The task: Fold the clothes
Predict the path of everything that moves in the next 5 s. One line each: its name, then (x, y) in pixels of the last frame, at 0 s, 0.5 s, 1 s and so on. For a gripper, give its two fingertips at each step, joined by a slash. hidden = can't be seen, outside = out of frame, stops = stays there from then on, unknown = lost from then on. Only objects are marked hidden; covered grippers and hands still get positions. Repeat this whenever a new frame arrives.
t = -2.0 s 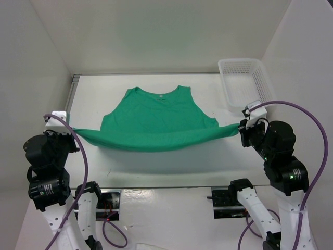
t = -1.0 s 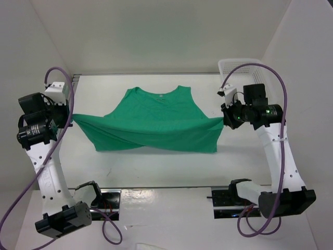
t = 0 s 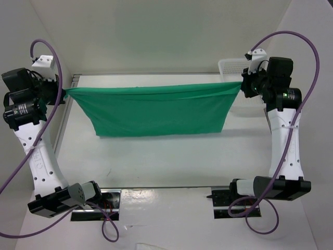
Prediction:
robot's left gripper: (64, 91)/(64, 91) (64, 93)/(64, 93) (63, 103)/(63, 103) (61, 104)/(61, 104) (62, 102)/(62, 102) (64, 107)/(64, 107) (66, 101)/(66, 101) (70, 98)/(70, 98) (76, 92)/(76, 92) (81, 88)/(81, 88) (90, 89)/(90, 89)
robot's right gripper: (242, 86)/(242, 86) (245, 84)/(245, 84) (251, 88)/(251, 88) (254, 90)/(254, 90) (251, 89)/(251, 89) (247, 93)/(247, 93) (244, 88)/(244, 88) (238, 81)/(238, 81) (229, 79)/(229, 79) (227, 79)/(227, 79) (222, 81)/(222, 81)

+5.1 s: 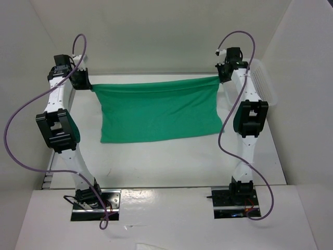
robot's left gripper: (92, 87)/(92, 87) (94, 83)/(94, 83) (78, 81)/(91, 79) (78, 115)/(91, 115) (87, 140)/(100, 139) (100, 140)/(111, 138) (106, 140)/(107, 140) (107, 140)/(107, 140) (103, 140)/(103, 140) (99, 140)/(99, 140) (99, 140)/(99, 140)
robot's right gripper: (221, 81)/(221, 81) (216, 79)/(220, 78) (215, 75)/(226, 73) (213, 98)/(226, 93) (213, 126)/(225, 121) (213, 124)/(225, 120) (214, 126)/(226, 121) (213, 128)/(225, 125) (211, 130)/(223, 128) (212, 129)/(224, 127) (209, 130)/(220, 128)

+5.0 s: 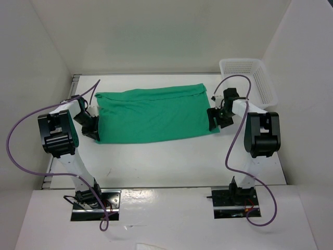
green tank top: (156, 115) (156, 115) (156, 115) (156, 115) (156, 114) (154, 108) (153, 105) (150, 97) (148, 94) (150, 93) (155, 107)
robot's left gripper: (99, 140)/(99, 140) (99, 140)/(99, 140) (99, 140)/(99, 140) (99, 140)/(99, 140) (99, 140)/(99, 140) (92, 122)/(92, 122) (85, 113)/(85, 113) (79, 95)/(79, 95) (68, 74)/(68, 74) (60, 72)/(60, 72) (65, 85)/(65, 85)
robot's right gripper: (209, 130)/(220, 128) (209, 130)/(218, 128) (209, 130)/(218, 128) (211, 130)/(218, 128) (215, 130)/(215, 130) (216, 122)/(216, 122) (218, 114)/(218, 114) (220, 90)/(220, 90) (227, 73)/(227, 73) (240, 65)/(240, 65) (255, 68)/(255, 68)

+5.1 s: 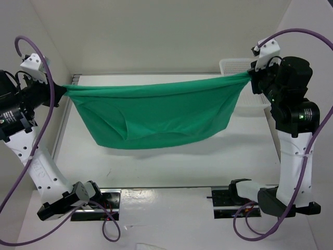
green tank top: (156, 112) (157, 117) (159, 122) (160, 127) (159, 127) (158, 126) (157, 125) stops
robot's left gripper: (65, 87)/(65, 87) (70, 99)/(70, 99) (69, 100)/(69, 100) (72, 105)/(72, 105) (78, 111)/(78, 111) (92, 101)/(92, 101) (99, 97)/(99, 97) (99, 94)/(103, 93) (94, 94)/(104, 93) (95, 102)/(105, 98) (101, 105)/(106, 102)
robot's right gripper: (253, 73)/(253, 73) (245, 86)/(245, 86) (251, 85)/(251, 85) (251, 86)/(251, 86) (231, 95)/(231, 95) (219, 93)/(219, 93) (212, 90)/(212, 90) (206, 87)/(209, 86) (202, 86)/(214, 81) stops

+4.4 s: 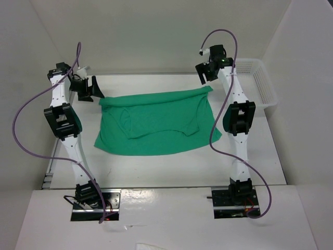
robot's left gripper: (94, 101)/(104, 97) (99, 105)/(107, 102) (104, 104)/(104, 104) (102, 104)/(102, 104) (100, 106)/(100, 106) (99, 109)/(99, 109) (93, 113)/(93, 113) stops
robot's right gripper: (202, 83)/(214, 78) (201, 84)/(213, 79) (201, 84)/(213, 79) (205, 89)/(216, 84) (204, 94)/(214, 90) (204, 91)/(214, 88) (200, 96)/(210, 94) (191, 92)/(200, 90) (192, 90)/(201, 89) (194, 88)/(202, 88) (198, 87)/(206, 87)

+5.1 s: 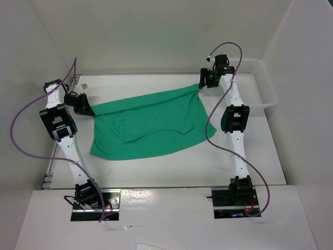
green tank top: (152, 124) (152, 124) (152, 124) (152, 124) (152, 124) (152, 123) (152, 122) (154, 119) (156, 117) (155, 121) (155, 126)
robot's left gripper: (95, 115)/(95, 115) (95, 116)/(96, 116) (95, 116)/(96, 116) (95, 116)/(96, 116) (96, 116)/(96, 116) (94, 112)/(94, 112) (92, 99)/(92, 99) (96, 95)/(96, 95) (92, 97)/(92, 97) (93, 111)/(93, 111) (89, 117)/(89, 117)
robot's right gripper: (198, 87)/(206, 87) (195, 87)/(203, 87) (195, 90)/(202, 90) (196, 90)/(200, 90) (198, 90)/(198, 90) (198, 88)/(199, 88) (203, 80)/(204, 80) (208, 79)/(208, 79) (212, 75)/(212, 75) (214, 83)/(214, 83) (215, 100)/(215, 99)

